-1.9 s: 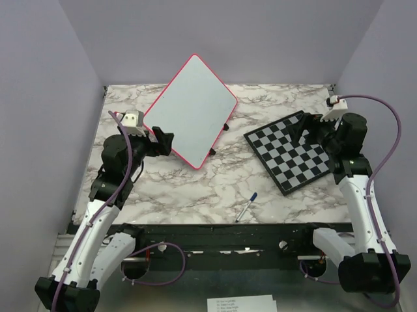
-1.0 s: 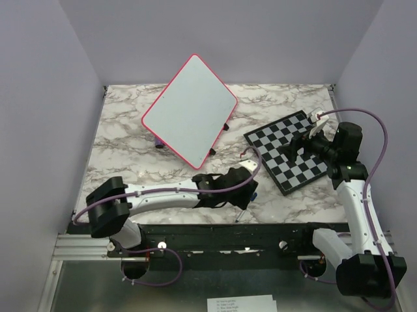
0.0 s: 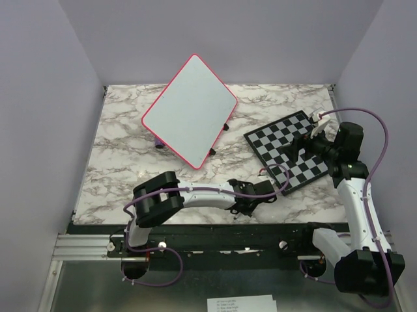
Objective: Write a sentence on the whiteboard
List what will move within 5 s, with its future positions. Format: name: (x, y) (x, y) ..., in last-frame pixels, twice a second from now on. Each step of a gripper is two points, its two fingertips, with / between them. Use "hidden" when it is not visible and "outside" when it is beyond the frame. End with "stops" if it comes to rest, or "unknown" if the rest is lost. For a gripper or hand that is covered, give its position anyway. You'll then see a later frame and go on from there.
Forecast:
white marker pen: (244, 206) (235, 172) (245, 155) (253, 146) (254, 145) (251, 153) (245, 168) (242, 171) (238, 155) (239, 129) (241, 128)
blue marker cap: hidden (242, 158) (247, 141) (252, 132) (249, 133) (242, 142) (235, 159) (234, 163) hidden (223, 133) (224, 132)
robot's left gripper: (245, 209)/(245, 209) (236, 174)/(236, 174) (248, 149)/(248, 149) (254, 148)/(254, 148) (244, 149)/(255, 147) (222, 151)/(232, 157) (236, 164)/(242, 170) (239, 166)/(239, 167) (227, 152)/(227, 152) (223, 131)/(223, 131) (227, 131)/(227, 131)
robot's right gripper: (281, 147)/(299, 136) (274, 154)/(286, 141) (253, 168)/(259, 158) (249, 163)/(252, 159) (251, 157)/(251, 157) (249, 170)/(249, 170) (248, 180)/(248, 180) (249, 183)/(248, 181) (250, 166)/(249, 148) (244, 144)/(242, 137) (239, 134)/(237, 133)

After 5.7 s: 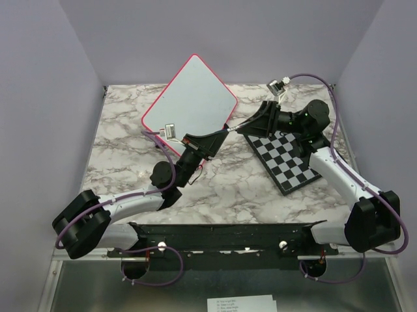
white marker pen: (242, 126) (242, 127) (245, 132) (244, 135) (241, 138) (241, 139) (242, 139) (250, 142) (265, 141) stops
blue marker cap: (225, 131) (225, 129) (228, 133) (228, 135) (226, 138) (226, 139) (227, 139) (183, 143) hidden hidden hidden
robot's left gripper: (227, 130)/(227, 130) (226, 129)/(226, 129) (232, 134)/(232, 134) (232, 134)/(233, 135) (218, 132)/(222, 135) (225, 137)/(227, 138) (226, 138)/(226, 138) (183, 143)/(183, 143) (214, 189)/(214, 189) (228, 184)/(228, 184) (229, 181)/(232, 182)
robot's right gripper: (237, 129)/(236, 128) (240, 139)/(237, 132) (241, 142)/(238, 137) (240, 140)/(239, 140) (239, 143)/(238, 142) (238, 143)/(238, 143) (238, 144)/(238, 143) (251, 145)/(251, 144) (265, 143)/(265, 142) stops

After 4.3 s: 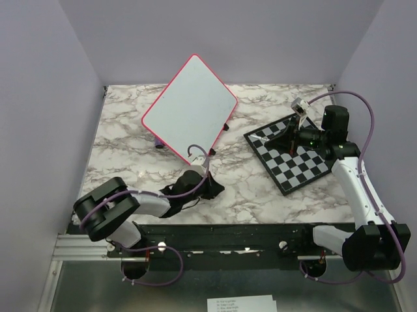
red-framed whiteboard: (192, 111) (192, 111) (192, 111) (192, 111) (192, 111) (192, 111) (192, 111) (192, 111) (193, 109) (195, 103) (203, 90)
robot's left gripper: (223, 187)/(223, 187) (231, 182)/(231, 182) (225, 179)/(233, 180) (183, 149)/(200, 150) (152, 146)/(164, 141) (155, 146)/(166, 141) (152, 129)/(163, 124) (152, 122)/(158, 119) (157, 115)/(157, 115) (157, 99)/(157, 99) (165, 83)/(165, 83)

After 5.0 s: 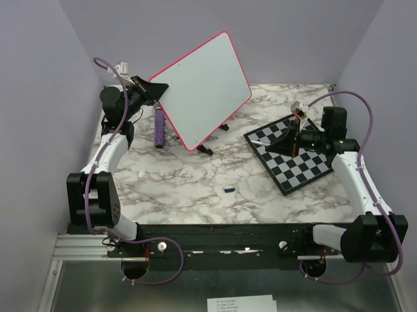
white marker pen: (267, 144) (271, 148) (275, 155) (280, 162) (279, 159) (268, 159) (256, 160) (245, 164) (243, 164) (240, 163) (237, 161)
red-framed whiteboard: (203, 90) (220, 107) (235, 122) (245, 129) (253, 140) (254, 144) (253, 146) stops
robot's left gripper: (165, 83)/(165, 83) (177, 96)/(177, 96) (195, 112)/(195, 112) (206, 117)/(206, 117) (216, 128)/(216, 128) (217, 137)/(217, 137) (216, 141)/(216, 141) stops
robot's right gripper: (266, 147)/(266, 146) (270, 148)/(270, 147) (277, 155)/(277, 154) (281, 165)/(282, 163) (282, 160)/(283, 159) (267, 164)/(267, 163) (257, 162)/(258, 160) (246, 166)/(247, 164) (245, 162)/(245, 161) (242, 164)/(242, 163) (238, 163)/(238, 161)

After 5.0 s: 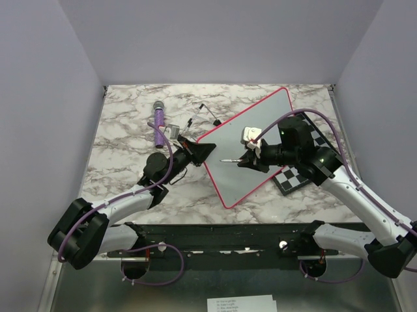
white marker pen: (237, 161) (235, 161) (233, 161) (231, 156) (229, 157) (229, 157) (231, 155) (231, 156) (231, 156) (235, 160) (236, 161)
robot's right gripper: (238, 163)/(238, 161) (235, 163)/(236, 162) (233, 163)/(233, 161) (231, 158)/(231, 156) (229, 158)/(230, 157) (230, 158)/(230, 156) (234, 154)/(234, 152) (234, 156)/(234, 154) (232, 157)/(233, 156) (235, 163)/(236, 161) (239, 169)/(239, 167)

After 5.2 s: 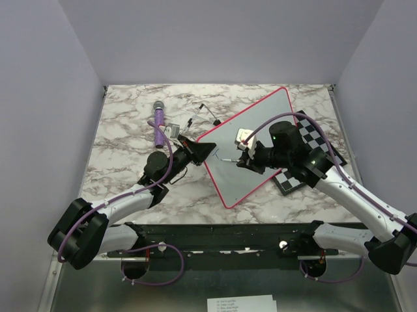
robot's right gripper: (238, 163)/(238, 161) (233, 157)/(233, 156) (231, 157)/(231, 155) (233, 162)/(234, 160) (236, 168)/(237, 166) (235, 163)/(236, 161) (237, 160)/(237, 159) (236, 159)/(237, 158) (234, 160)/(235, 158) (237, 154)/(238, 152) (238, 158)/(239, 157)

